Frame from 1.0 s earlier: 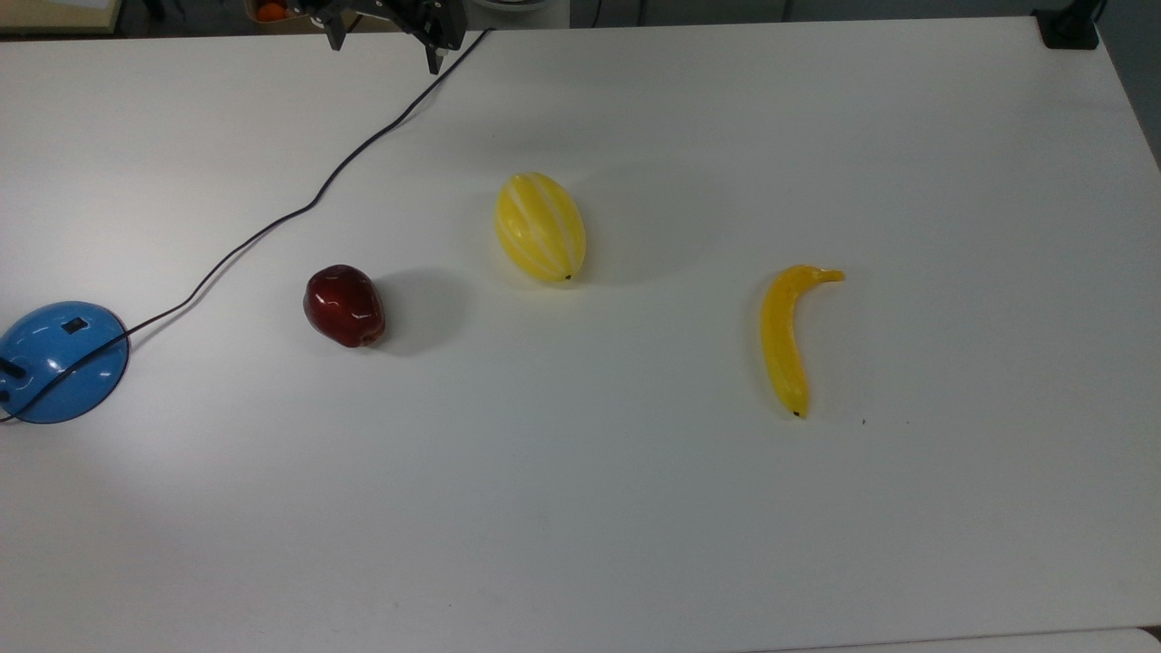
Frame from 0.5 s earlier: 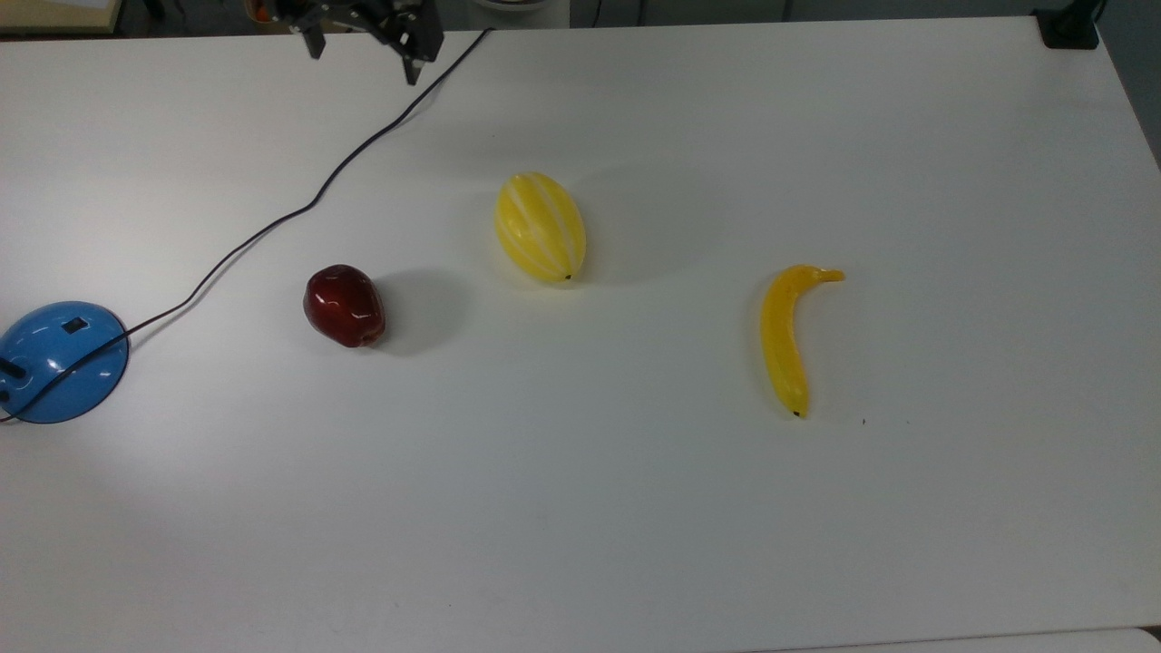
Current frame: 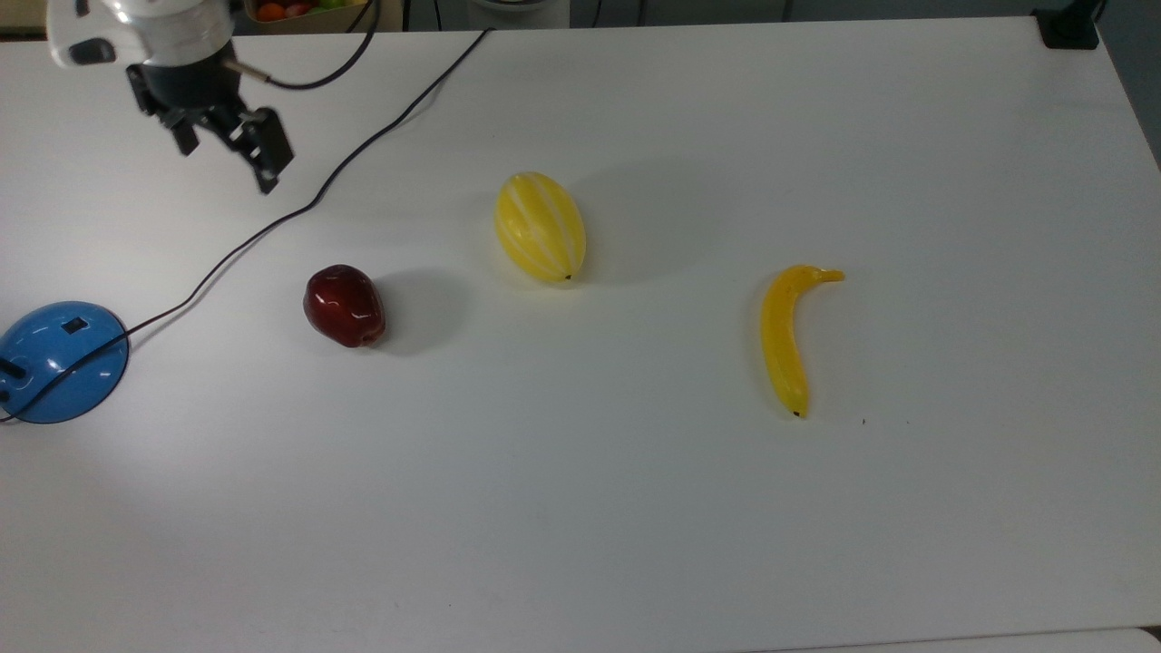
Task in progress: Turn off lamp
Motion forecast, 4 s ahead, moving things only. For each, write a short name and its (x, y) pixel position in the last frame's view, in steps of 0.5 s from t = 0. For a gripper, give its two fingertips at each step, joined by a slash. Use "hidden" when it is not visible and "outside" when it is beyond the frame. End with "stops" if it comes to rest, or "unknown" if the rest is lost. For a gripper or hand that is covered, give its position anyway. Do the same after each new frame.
gripper: (194, 153)/(267, 188) (120, 226)/(157, 250) (97, 293)/(98, 294) (73, 312)/(73, 313) (72, 325)/(73, 325) (73, 325)/(73, 326) (73, 325)/(73, 325) (165, 297)/(166, 297) (329, 194)/(341, 199)

